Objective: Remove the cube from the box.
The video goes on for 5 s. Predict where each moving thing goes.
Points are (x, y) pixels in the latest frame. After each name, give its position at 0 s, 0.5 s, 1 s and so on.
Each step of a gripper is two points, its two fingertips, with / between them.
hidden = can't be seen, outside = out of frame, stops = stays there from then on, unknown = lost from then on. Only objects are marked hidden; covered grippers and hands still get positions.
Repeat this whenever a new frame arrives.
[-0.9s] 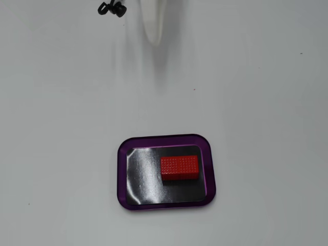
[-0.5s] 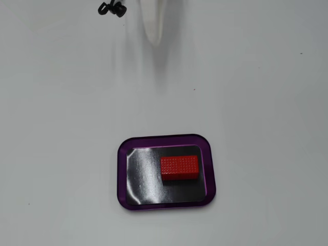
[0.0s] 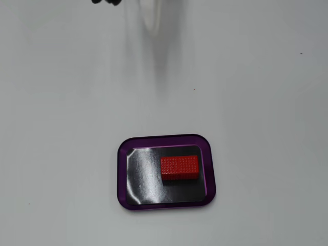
red block: (179, 168) (179, 168) (179, 168) (179, 167) (180, 161) (180, 155) (178, 122) (175, 89) (174, 66) (172, 84) (171, 102)
white robot gripper: (151, 32)/(155, 36) (150, 67)/(151, 70) (177, 124)/(175, 118) (196, 170)/(192, 156) (186, 170)/(184, 154) (175, 170)/(175, 153) (173, 136)/(172, 122) (170, 102)/(170, 92) (168, 76)/(168, 70) (167, 81)/(168, 80) (167, 87)/(168, 90)

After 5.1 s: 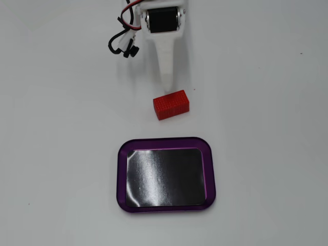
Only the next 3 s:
white robot gripper: (167, 88)/(168, 92) outside (142, 6)/(151, 14) (140, 30)/(158, 45) (146, 40)/(158, 46) (152, 42)/(158, 45) (153, 43)/(158, 45)

